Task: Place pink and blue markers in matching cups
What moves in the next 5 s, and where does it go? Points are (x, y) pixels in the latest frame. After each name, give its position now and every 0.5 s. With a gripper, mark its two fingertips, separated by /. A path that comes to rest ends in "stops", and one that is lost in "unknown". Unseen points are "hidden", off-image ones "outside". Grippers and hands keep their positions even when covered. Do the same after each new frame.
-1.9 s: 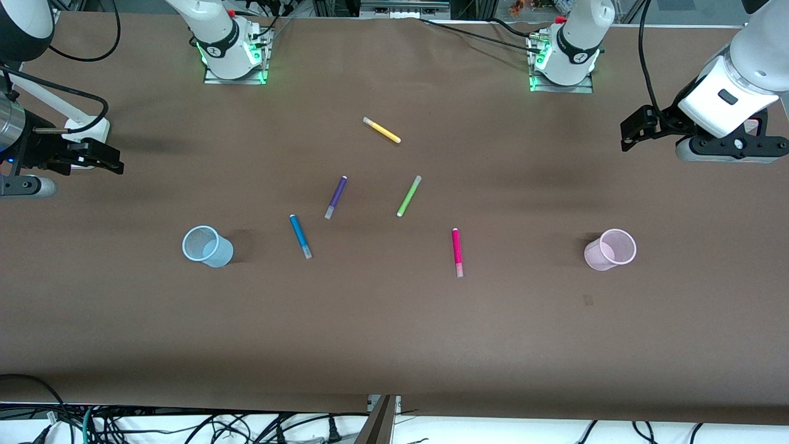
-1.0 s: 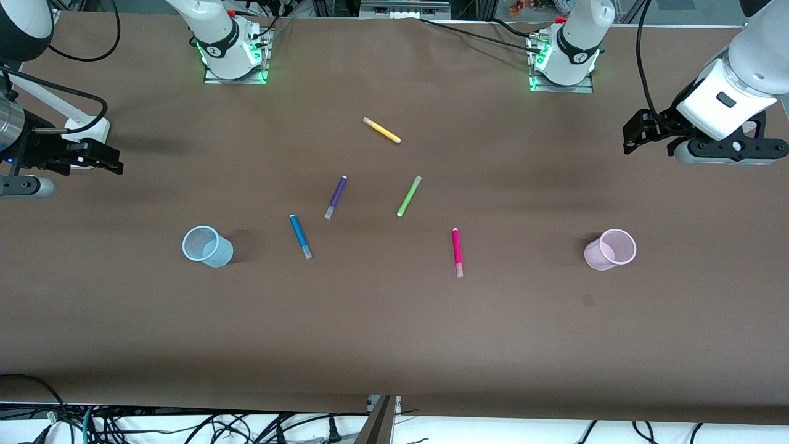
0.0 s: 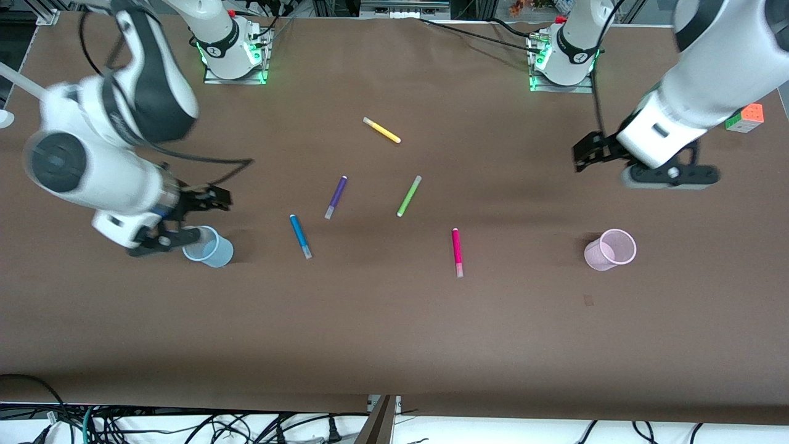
blue marker: (301, 237) (301, 237) (301, 237) (301, 237) (300, 237) (298, 241) hidden (230, 252) (221, 248) (213, 243) (206, 240)
pink marker: (457, 252) (457, 252) (457, 252) (457, 252) (457, 252) hidden hidden hidden hidden hidden (607, 234)
robot's left gripper: (578, 167)/(625, 168) (504, 213)/(544, 213) (464, 233)/(500, 232) (449, 243)/(483, 244) (447, 244)/(479, 245) (445, 249)/(473, 250) (456, 254)/(462, 254) (477, 266)/(484, 265) (533, 256)/(539, 253) (583, 247)/(586, 242) (603, 239)/(605, 234)
robot's right gripper: (183, 217)/(224, 207) (233, 249)/(268, 239) (279, 261)/(310, 248) (286, 259)/(314, 248) (295, 257)/(311, 251) (298, 265)/(304, 263) (259, 269)/(265, 265) (233, 259)/(237, 252) (220, 248)/(222, 240) (216, 239)/(216, 232) (212, 238)/(212, 231)

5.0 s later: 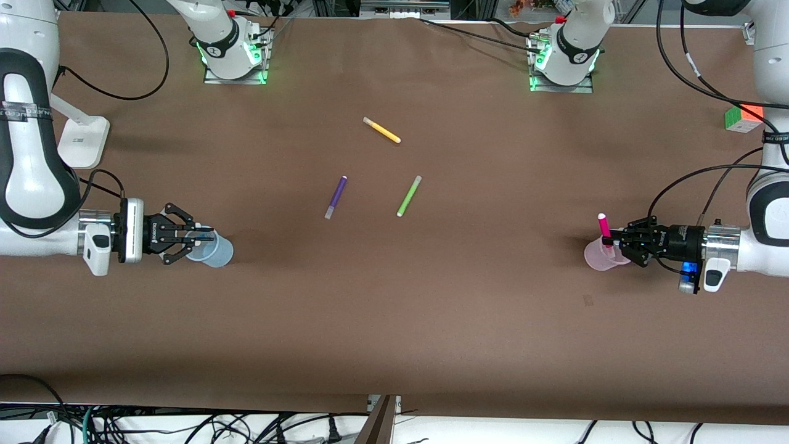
pink marker: (607, 234) (610, 231) (614, 227) (615, 230) (609, 250) stops
robot's left gripper: (603, 239)/(605, 234) (613, 230)/(615, 225) (611, 230)/(612, 225) (612, 233)/(613, 227) (615, 243)/(618, 223) (629, 251)/(632, 225) (673, 230)/(680, 198) (637, 176)/(667, 144) (600, 173)/(652, 162) (623, 184)/(680, 191) (633, 154)/(687, 162)
robot's right gripper: (212, 238)/(212, 231) (209, 235)/(209, 228) (200, 249)/(201, 219) (179, 262)/(189, 226) (170, 258)/(196, 238) (178, 235)/(214, 231) (134, 217)/(175, 215) (54, 181)/(105, 185) (58, 150)/(109, 153) (68, 150)/(116, 152) (68, 151)/(117, 153)

